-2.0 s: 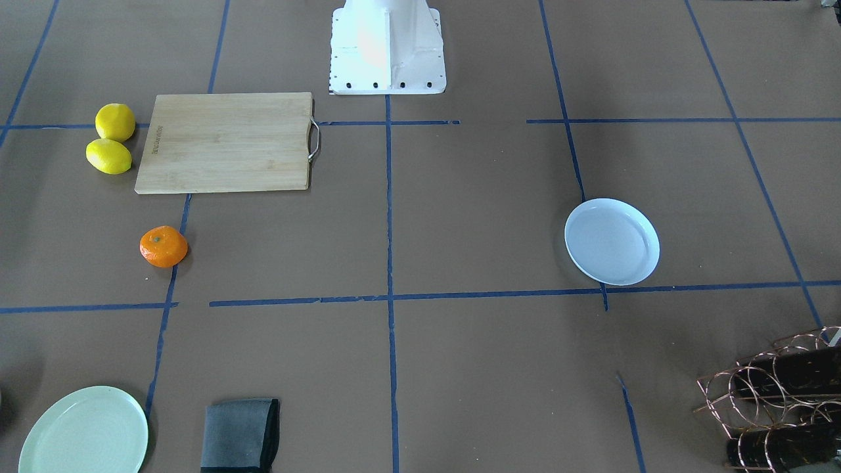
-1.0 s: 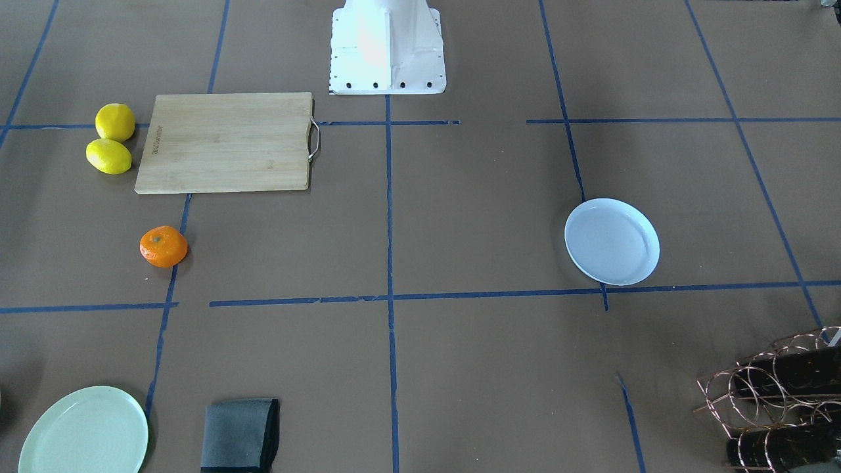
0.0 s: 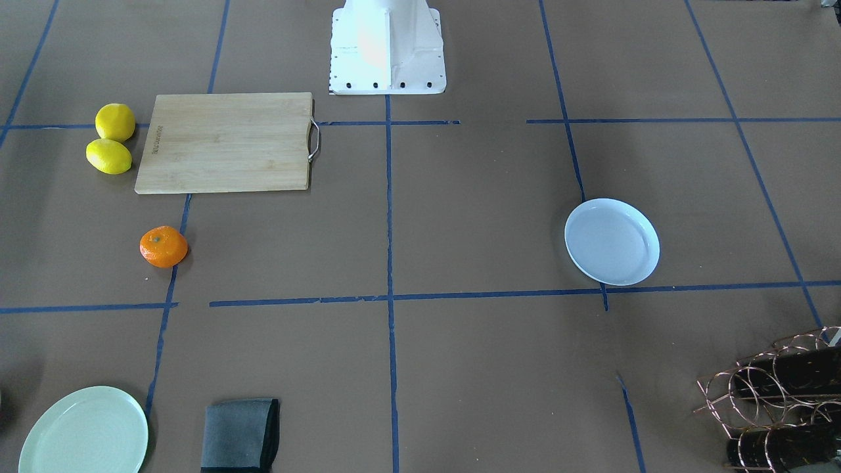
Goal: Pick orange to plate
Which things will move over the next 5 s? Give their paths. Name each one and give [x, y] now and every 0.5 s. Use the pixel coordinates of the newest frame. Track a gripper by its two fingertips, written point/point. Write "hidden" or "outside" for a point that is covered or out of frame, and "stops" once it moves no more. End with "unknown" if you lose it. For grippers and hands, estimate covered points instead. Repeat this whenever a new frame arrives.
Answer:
pale blue plate: [611, 242] [611, 242] [611, 242] [609, 241] [605, 239] [591, 237] [517, 234] [442, 230] [389, 229] [390, 236] [390, 237]
robot's left gripper: outside/[812, 188] [764, 228]/[715, 211] [688, 235]/[648, 226] [667, 237]/[639, 233] [652, 238]/[648, 238] [632, 237]/[631, 237] [559, 256]/[558, 255] [447, 229]/[446, 229] [427, 217]/[426, 217] [436, 227]/[435, 227] [472, 229]/[433, 223]

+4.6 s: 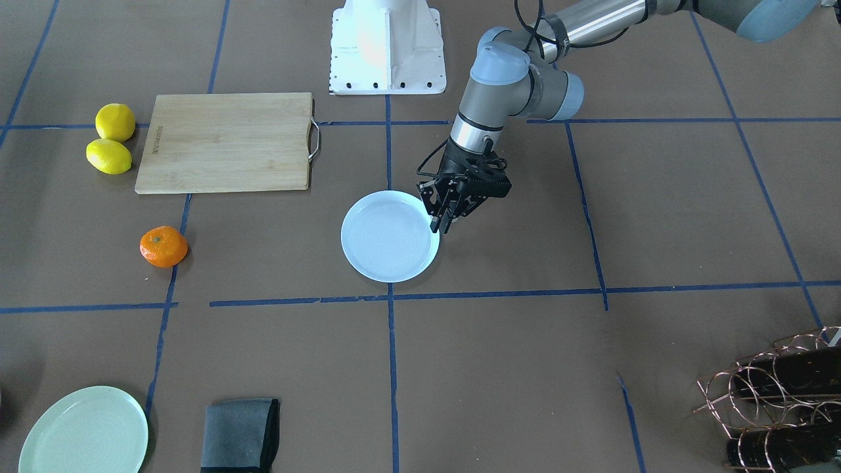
orange: [164, 246] [164, 246] [164, 246] [164, 246] [164, 246] [164, 246] [164, 246] [164, 246] [164, 246] [172, 247] [237, 240]
robot's left gripper: [439, 228]/[434, 228] [482, 228]/[440, 221] [617, 233]/[563, 217] [821, 227]/[755, 212] outside/[833, 172] outside stops
robot's right gripper: outside outside outside outside outside [48, 217]/outside [164, 249]/[109, 262] [183, 256]/[131, 267] [190, 255]/[140, 264] [186, 254]/[145, 262] [227, 248]/[188, 256]

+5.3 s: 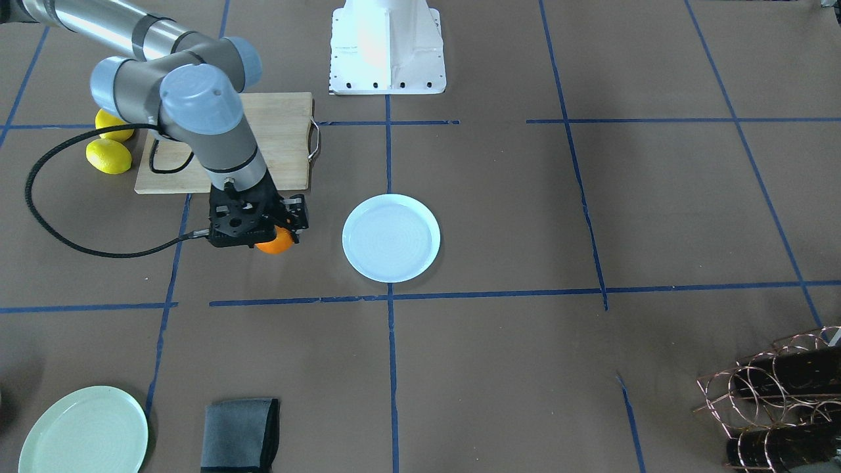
orange: [273, 235] [325, 237] [377, 239] [392, 240] stops
robot's right gripper: [292, 242]/[253, 247] [386, 237]/[349, 237] [410, 247]/[374, 245] [417, 245]/[371, 243] [343, 255]/[287, 258] [113, 283]/[43, 303] outside outside outside outside outside

